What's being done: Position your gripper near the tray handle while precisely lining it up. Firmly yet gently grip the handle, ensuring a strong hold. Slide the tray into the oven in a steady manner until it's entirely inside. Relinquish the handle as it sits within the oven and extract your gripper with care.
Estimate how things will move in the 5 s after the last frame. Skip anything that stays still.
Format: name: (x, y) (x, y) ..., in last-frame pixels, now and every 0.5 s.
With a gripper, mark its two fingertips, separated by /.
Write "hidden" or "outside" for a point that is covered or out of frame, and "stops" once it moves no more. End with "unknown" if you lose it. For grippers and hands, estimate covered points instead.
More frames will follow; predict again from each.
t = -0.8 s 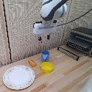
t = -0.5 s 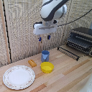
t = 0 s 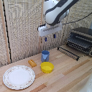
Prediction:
gripper: (54, 37)/(47, 40) (59, 37)/(52, 40) (62, 38)/(56, 43) (66, 39)/(60, 44) (69, 40)/(64, 45) (72, 40)/(67, 45) (75, 41)/(70, 46) (76, 42)/(71, 47) (75, 45)/(73, 47) (75, 45)/(74, 46) (77, 44)/(76, 44)

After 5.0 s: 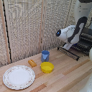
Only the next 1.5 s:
dark gray oven tray: (81, 41) (83, 40) (84, 39) (85, 39)
gripper: (77, 44)/(76, 44) (78, 43)/(77, 44) (81, 42)/(81, 43) (81, 42)/(81, 43)

